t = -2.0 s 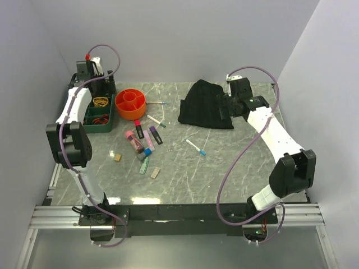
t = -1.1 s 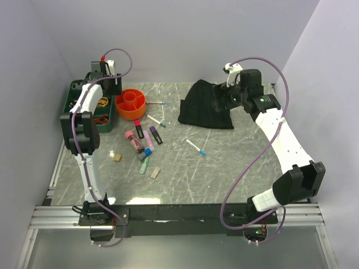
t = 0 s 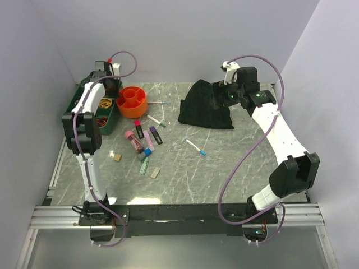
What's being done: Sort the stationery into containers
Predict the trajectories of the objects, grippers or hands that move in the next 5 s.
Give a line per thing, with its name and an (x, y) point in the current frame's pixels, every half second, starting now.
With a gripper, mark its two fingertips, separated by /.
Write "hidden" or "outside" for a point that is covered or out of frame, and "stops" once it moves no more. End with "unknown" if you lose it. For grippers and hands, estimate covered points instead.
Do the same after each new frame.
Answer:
orange round organizer: (132, 103) (139, 103) (136, 100) (134, 96) (136, 95) (140, 94) (140, 94) (140, 93) (140, 92) (159, 114) (171, 125)
green compartment tray: (93, 105) (100, 104) (97, 104) stops
robot's left gripper: (119, 96)/(119, 96) (134, 95)/(134, 95) (120, 97)/(120, 97) (115, 92)/(121, 92) (119, 84)/(129, 86) (127, 74)/(133, 75) (131, 82)/(136, 83) (135, 87)/(135, 87) (135, 82)/(135, 82) (160, 101)/(160, 101) (166, 115)/(166, 115)
robot's right gripper: (211, 102)/(228, 96) (210, 103)/(227, 97) (213, 104)/(230, 99) (213, 103)/(231, 97) (213, 104)/(230, 98) (213, 104)/(230, 98) (214, 103)/(232, 98) (214, 103)/(231, 98) (214, 104)/(231, 99) (221, 102)/(238, 99) (222, 106)/(239, 103)

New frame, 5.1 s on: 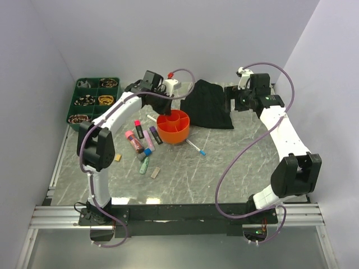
orange round organizer: (173, 127) (198, 127) (208, 131) (211, 132) stops
black highlighter with pink cap: (139, 129) (139, 129) hidden hidden (139, 129) (139, 129) (139, 129) (139, 130) (139, 130) (141, 126) (166, 102)
robot's left gripper: (171, 114)/(171, 114) (195, 114)/(195, 114) (208, 123)/(208, 123) (208, 118)/(210, 121) (205, 103)/(211, 114) (134, 90)/(145, 93) (128, 115)/(135, 115) (133, 120)/(140, 119) (136, 125)/(143, 124) (140, 125)/(142, 124) (167, 94)/(169, 95)
robot's right gripper: (223, 107)/(240, 104) (237, 107)/(256, 107) (254, 103)/(273, 106) (253, 109)/(272, 113) (250, 108)/(268, 111) (218, 109)/(235, 104) (218, 108)/(235, 104) (218, 110)/(236, 105) (218, 111)/(236, 107) (219, 111)/(236, 107) (223, 111)/(241, 107)

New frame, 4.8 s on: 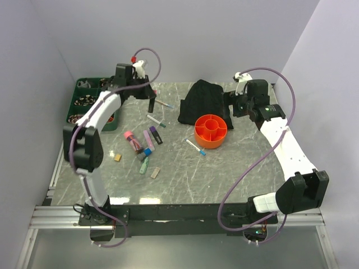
black highlighter with pink cap: (152, 102) (194, 103) (206, 108) (205, 118) (205, 122) stops
pastel pink highlighter: (149, 141) (149, 141) (149, 141) (149, 141) (149, 141) (149, 141) (148, 141) (148, 142) (149, 126) (188, 116) (200, 113)
grey cylinder with blue cap: (144, 154) (144, 154) (144, 154) (144, 154) (144, 154) (144, 154) (144, 154) (143, 155) (139, 158) stops
robot's left gripper: (154, 96)/(156, 96) (196, 97)/(197, 98) (207, 102)/(209, 103) (208, 109)/(210, 110) (196, 94)/(203, 99) (143, 114)/(152, 114) (144, 134)/(150, 132) (144, 137)/(149, 136) (150, 119)/(151, 119) (190, 109)/(191, 110) (201, 107)/(202, 108)
robot's right gripper: (222, 111)/(240, 107) (226, 111)/(245, 107) (232, 113)/(251, 109) (234, 117)/(253, 113) (230, 115)/(249, 112) (224, 115)/(242, 113) (223, 118)/(240, 116) (223, 117)/(240, 116) (223, 117)/(240, 116) (229, 108)/(248, 106) (231, 106)/(250, 104)

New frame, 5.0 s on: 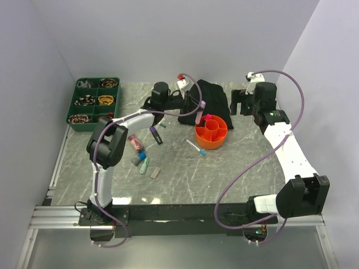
black highlighter with purple cap: (156, 135) (156, 135) (156, 135) (156, 135) (156, 135) (156, 136) (153, 137) (176, 103) (199, 110) (204, 116) (204, 120)
robot's left gripper: (202, 107)/(203, 109) (205, 109)/(207, 112) (201, 106)/(205, 112) (159, 98)/(168, 99) (150, 126)/(160, 124) (150, 132)/(157, 130) (154, 131)/(156, 131) (177, 96)/(178, 97) (204, 104)/(205, 106) (208, 108)/(209, 110) (202, 115)/(204, 121)
robot's right gripper: (231, 106)/(250, 104) (231, 110)/(250, 108) (231, 110)/(249, 108) (227, 113)/(245, 111) (223, 112)/(241, 112) (224, 112)/(241, 112) (224, 113)/(241, 112) (225, 112)/(243, 111) (226, 114)/(244, 113) (226, 118)/(245, 116) (225, 119)/(242, 117)

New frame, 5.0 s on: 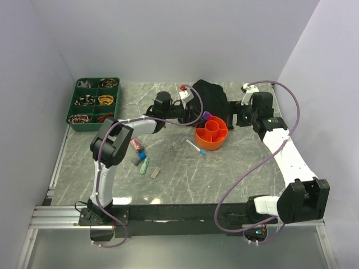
white pen with green cap: (156, 121) (156, 121) (156, 121) (156, 121) (156, 121) (157, 120) (161, 116) (197, 112) (208, 122) (204, 124) (203, 130)
robot's left gripper: (201, 115)/(203, 120) (167, 61)/(170, 73) (154, 113)/(153, 121) (160, 116)/(158, 123) (162, 118)/(161, 124) (161, 124)/(160, 125) (166, 116)/(166, 116) (200, 109)/(200, 110) (211, 118)/(212, 118) (207, 117)/(208, 120) (183, 72)/(186, 80)
robot's right gripper: (225, 119)/(242, 117) (221, 118)/(238, 114) (220, 120)/(236, 116) (220, 121)/(236, 117) (220, 122)/(236, 118) (220, 123)/(235, 119) (224, 121)/(241, 117) (236, 123)/(255, 120) (240, 134)/(259, 132) (239, 136)/(258, 135) (234, 129)/(252, 128)

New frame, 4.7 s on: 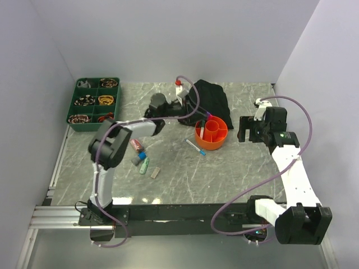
white pen with pale blue cap: hidden (163, 104) (163, 104) (163, 104) (163, 105) (163, 107) (163, 109) (162, 110) (160, 113) (158, 117) (167, 114)
robot's left gripper: (206, 112)/(207, 116) (165, 65)/(169, 73) (159, 95)/(161, 104) (160, 94)/(163, 107) (164, 99)/(168, 109) (165, 103)/(169, 111) (163, 109)/(165, 116) (170, 109)/(171, 117) (171, 112)/(171, 118) (171, 117)/(171, 118) (172, 110)/(172, 111)
robot's right gripper: (238, 135)/(257, 134) (231, 121)/(248, 120) (231, 119)/(247, 118) (230, 121)/(246, 120) (229, 120)/(245, 119) (228, 116)/(243, 116) (228, 112)/(244, 112) (229, 118)/(245, 118) (229, 122)/(244, 123) (229, 121)/(245, 122) (236, 122)/(253, 121)

